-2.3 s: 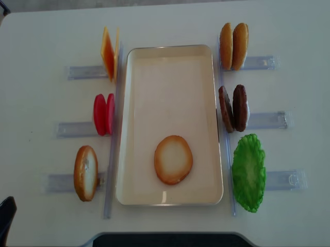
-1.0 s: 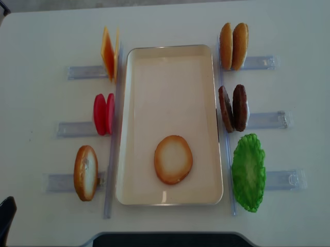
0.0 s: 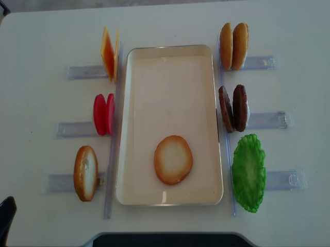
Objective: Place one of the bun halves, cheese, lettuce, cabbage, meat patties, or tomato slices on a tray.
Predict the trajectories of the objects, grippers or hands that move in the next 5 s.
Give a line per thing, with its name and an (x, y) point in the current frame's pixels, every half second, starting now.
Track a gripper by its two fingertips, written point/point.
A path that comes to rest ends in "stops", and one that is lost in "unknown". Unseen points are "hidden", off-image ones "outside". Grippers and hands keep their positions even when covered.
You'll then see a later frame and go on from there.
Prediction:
right gripper: outside outside (325, 143)/(329, 146) (323, 148)/(329, 151) (308, 150)/(318, 153) (287, 154)/(297, 157) (265, 157)/(276, 160) (246, 159)/(258, 163) (238, 158)/(249, 162) (234, 158)/(246, 162) (235, 159)/(243, 162)

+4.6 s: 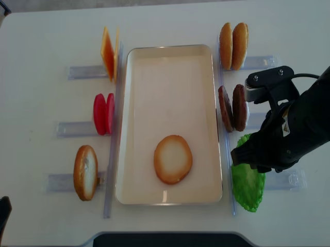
green lettuce leaf: (249, 172) (251, 173) (253, 174) (259, 148) (258, 125) (257, 120) (235, 155) (220, 167) (172, 185) (168, 187) (163, 178)
right gripper: (234, 158)/(246, 163) (235, 159)/(241, 162) (237, 160)/(242, 163) (246, 132)/(250, 135) (247, 107)/(252, 110) (247, 102)/(251, 105) (220, 150)/(225, 152) (200, 175)/(205, 177) (166, 193)/(171, 194) (173, 179)/(177, 181) (168, 169)/(172, 172)

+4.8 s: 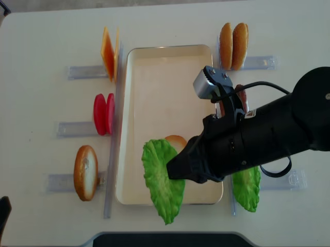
green lettuce leaf: (163, 180) (164, 174) (166, 165) (167, 156) (168, 153) (167, 157) (167, 157) (169, 158) (172, 160) stops
right gripper: (169, 171)/(172, 174) (168, 164)/(172, 167) (171, 155)/(174, 158) (174, 145)/(177, 149) (172, 143)/(175, 146) (172, 146)/(175, 149) (174, 146)/(177, 150) (172, 146)/(181, 151) (179, 141)/(190, 146) (213, 143)/(225, 148) (260, 158)/(273, 162)

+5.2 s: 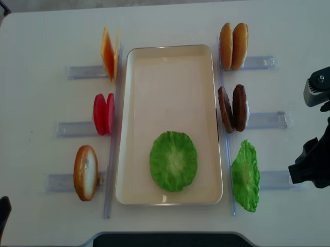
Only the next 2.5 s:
right gripper: (291, 175)/(302, 178) (321, 152)/(328, 156) outside outside outside outside

